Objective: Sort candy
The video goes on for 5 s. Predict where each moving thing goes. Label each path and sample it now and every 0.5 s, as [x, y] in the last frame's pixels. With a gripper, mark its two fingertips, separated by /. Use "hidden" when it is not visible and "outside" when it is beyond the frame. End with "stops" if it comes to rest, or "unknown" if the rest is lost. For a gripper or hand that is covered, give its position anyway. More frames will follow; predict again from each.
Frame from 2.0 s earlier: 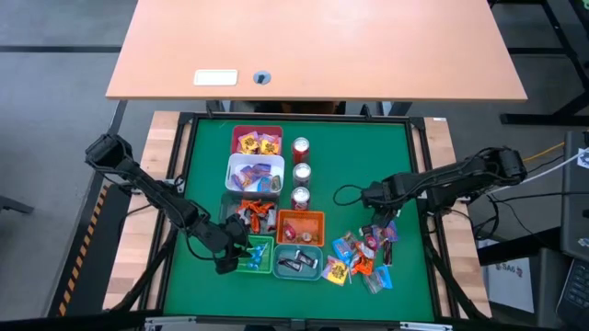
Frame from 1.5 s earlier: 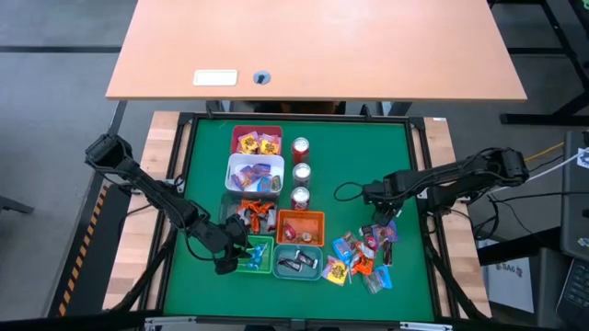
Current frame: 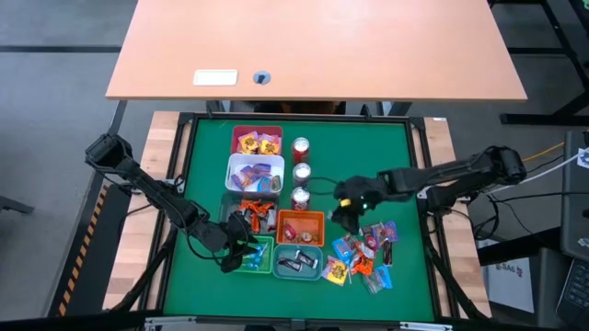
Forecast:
dark wrapped candy bar: [332, 215] [313, 241] [305, 257] stops
robot's left gripper: [258, 243]/[258, 251] [259, 244]/[259, 251] [260, 244]/[259, 251] [260, 244]/[259, 251] [260, 244]/[260, 251] [261, 238]/[262, 246] [276, 223]/[276, 232] [283, 208]/[283, 217] stops
robot's right gripper: [333, 222]/[334, 216] [316, 251]/[316, 244] [310, 270]/[309, 263] [308, 267]/[307, 260] [309, 271]/[307, 258] [325, 286]/[321, 276] [354, 255]/[353, 242] [381, 231]/[382, 219] [387, 235]/[387, 223] [388, 233]/[388, 228] [389, 231]/[389, 231]

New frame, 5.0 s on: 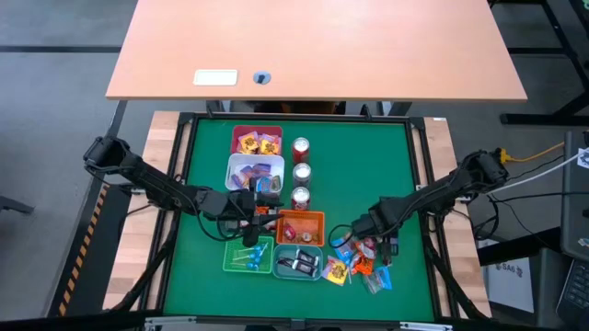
purple candy packet: [383, 234] [341, 226] [308, 216] [294, 204] [287, 198] [281, 193] [275, 188] [270, 185] [268, 184] stops
robot's left gripper: [283, 206]/[284, 215] [283, 206]/[284, 215] [284, 207]/[283, 220] [284, 201]/[285, 213] [285, 195]/[286, 203] [286, 201]/[286, 201] [285, 196]/[285, 196] [265, 176]/[265, 176] [258, 167]/[259, 169] [258, 169]/[261, 176] [259, 170]/[262, 177]
robot's right gripper: [389, 231]/[389, 231] [350, 223]/[350, 223] [312, 211]/[312, 211] [298, 199]/[298, 199] [294, 198]/[294, 198] [293, 198]/[293, 198] [296, 208]/[298, 200] [322, 220]/[323, 211] [337, 221]/[338, 212] [343, 234]/[343, 225] [345, 241]/[345, 233]

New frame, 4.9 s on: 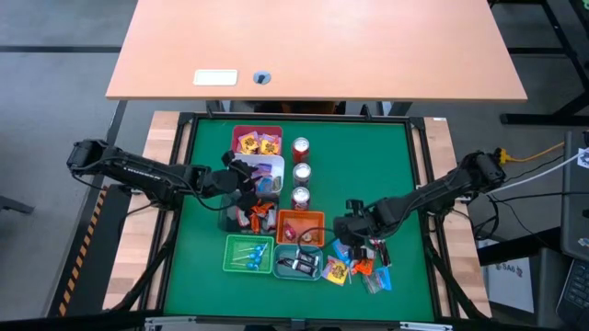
blue candy packet: [346, 246] [347, 247] [349, 247] [334, 236] [319, 225] [304, 208] [292, 193] [283, 189] [277, 189] [271, 187] [266, 181]
robot's left gripper: [259, 170]/[262, 177] [259, 170]/[262, 177] [259, 170]/[262, 177] [266, 176]/[269, 183] [271, 184]/[272, 191] [273, 190]/[274, 197] [273, 190]/[274, 197] [272, 182]/[274, 189] [272, 181]/[274, 186] [273, 184]/[273, 184] [266, 175]/[266, 175]
robot's right gripper: [344, 238]/[344, 230] [345, 242]/[344, 234] [344, 239]/[344, 238] [344, 232]/[344, 232] [335, 215]/[335, 215] [315, 198]/[316, 197] [298, 178]/[298, 177] [284, 179]/[284, 179] [280, 181]/[280, 181] [278, 187]/[278, 187] [287, 190]/[290, 181]

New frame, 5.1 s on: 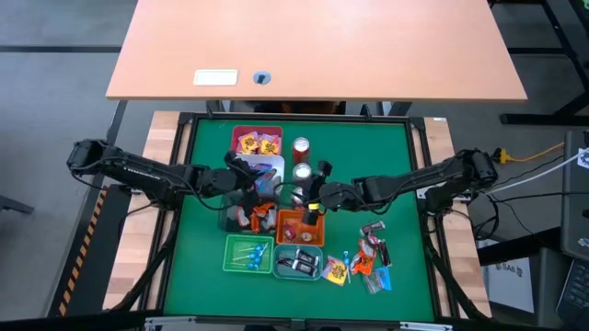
blue lollipop: [347, 265] [347, 265] [347, 265] hidden hidden hidden hidden hidden hidden [330, 246] [302, 218]
robot's left gripper: [264, 173]/[264, 173] [260, 167]/[260, 167] [258, 165]/[261, 170] [259, 167]/[262, 173] [259, 168]/[262, 174] [259, 168]/[262, 174] [259, 168]/[262, 174] [259, 168]/[262, 174] [259, 168]/[262, 174] [272, 180]/[274, 187] [277, 195]/[276, 203]
robot's right gripper: [292, 192]/[295, 183] [315, 213]/[317, 205] [321, 235]/[323, 227] [334, 261]/[336, 253] [340, 273]/[345, 267] [344, 280]/[349, 274] [345, 281]/[351, 275] [348, 282]/[351, 277] [350, 281]/[350, 280] [349, 262]/[349, 261] [314, 212]/[315, 212]

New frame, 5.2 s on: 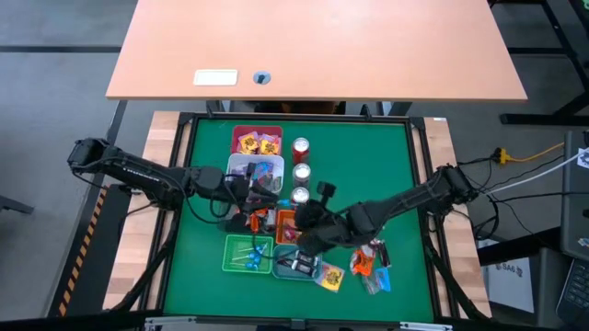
blue lollipop: [287, 205] [269, 209] [269, 213] [269, 214] [269, 210] [268, 207] [267, 205] [267, 205] [257, 226] [250, 243] [253, 245]
robot's left gripper: [277, 198]/[275, 206] [277, 199]/[275, 207] [276, 204]/[274, 212] [276, 203]/[274, 211] [276, 203]/[274, 212] [276, 201]/[274, 210] [276, 204]/[275, 206] [275, 205]/[275, 205] [264, 230]/[264, 230] [245, 253]/[245, 253] [244, 245]/[243, 251]
robot's right gripper: [299, 205]/[299, 205] [278, 206]/[278, 206] [279, 206]/[279, 205] [279, 207]/[279, 207] [280, 203]/[280, 202] [279, 204]/[280, 204] [278, 204]/[279, 204] [278, 209]/[279, 206] [316, 210]/[317, 201] [348, 215]/[349, 207] [372, 222]/[373, 215]

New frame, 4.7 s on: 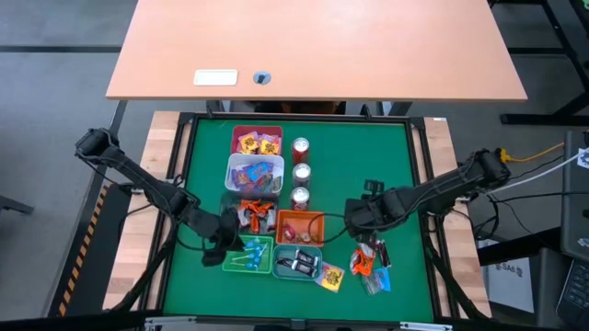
dark wrapped candy bar: hidden hidden hidden hidden hidden hidden [326, 239] [304, 256] [299, 267] [300, 272] [300, 273]
robot's left gripper: [244, 248]/[243, 250] [247, 239]/[246, 246] [252, 230]/[252, 237] [252, 230]/[252, 237] [253, 227]/[253, 234] [253, 225]/[254, 232] [256, 213]/[258, 220] [260, 202]/[262, 209] stops
robot's right gripper: [359, 215]/[361, 207] [375, 226]/[376, 218] [374, 230]/[374, 222] [375, 231]/[375, 223] [375, 229]/[375, 226] [369, 231]/[369, 227] [336, 241]/[336, 237] [311, 263]/[310, 259] [312, 268]/[311, 262] [316, 271]/[314, 260] [355, 244]/[355, 232]

